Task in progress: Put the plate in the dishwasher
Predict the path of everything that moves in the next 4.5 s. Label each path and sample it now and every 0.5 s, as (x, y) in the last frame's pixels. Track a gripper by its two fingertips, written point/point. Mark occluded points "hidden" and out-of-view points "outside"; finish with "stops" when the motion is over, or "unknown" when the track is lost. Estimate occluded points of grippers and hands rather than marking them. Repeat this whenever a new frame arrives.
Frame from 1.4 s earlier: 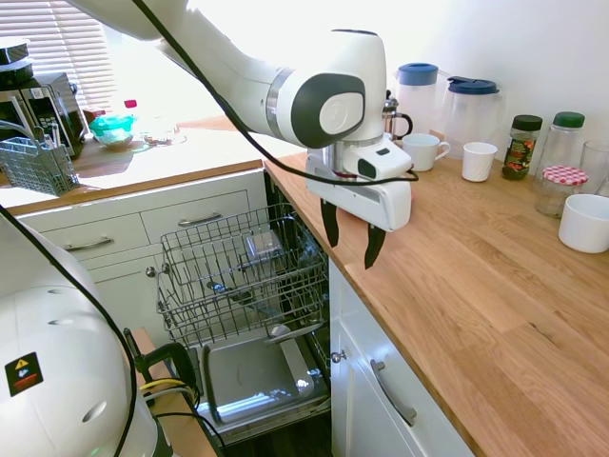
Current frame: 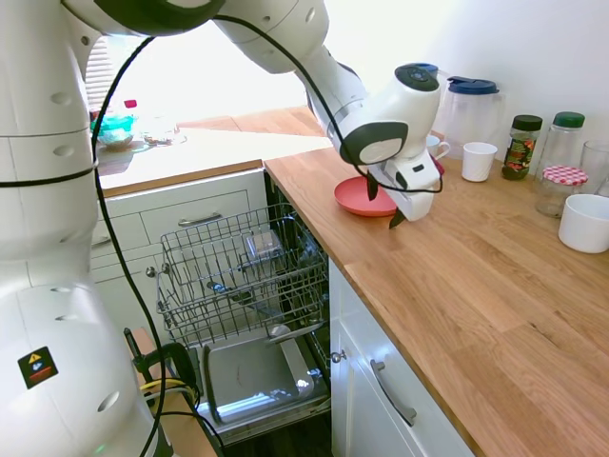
red plate: (367, 196) (365, 194) (362, 191) (356, 187) (314, 147) (258, 156) (219, 199) (210, 237) (210, 240) (210, 255)
robot gripper: (371, 200)/(390, 228) (372, 201)/(384, 222) (373, 202)/(378, 215) (378, 193)/(381, 201) (336, 140)/(337, 143) (273, 134)/(272, 137) (225, 168)/(222, 170) (208, 204)/(205, 207) (208, 208)/(204, 210) (206, 224)/(201, 227)

